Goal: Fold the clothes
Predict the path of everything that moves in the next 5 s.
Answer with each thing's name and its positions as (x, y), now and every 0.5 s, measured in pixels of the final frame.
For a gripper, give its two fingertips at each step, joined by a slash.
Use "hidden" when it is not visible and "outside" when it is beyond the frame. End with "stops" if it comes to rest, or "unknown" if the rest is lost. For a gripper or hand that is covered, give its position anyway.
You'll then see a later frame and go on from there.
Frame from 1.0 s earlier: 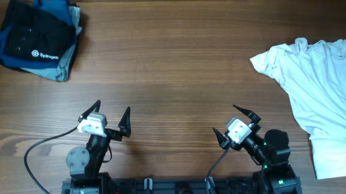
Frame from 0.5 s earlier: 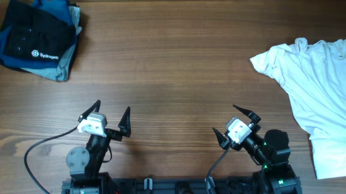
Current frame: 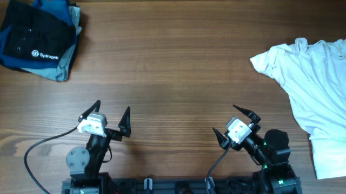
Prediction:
robot's right gripper: (215, 127)/(234, 106) (215, 127)/(234, 106) (215, 127)/(234, 106) (215, 127)/(234, 106) (216, 126)/(235, 105) (219, 123)/(241, 103) (219, 121)/(241, 102) (227, 110)/(257, 95) (225, 115)/(252, 101) stops

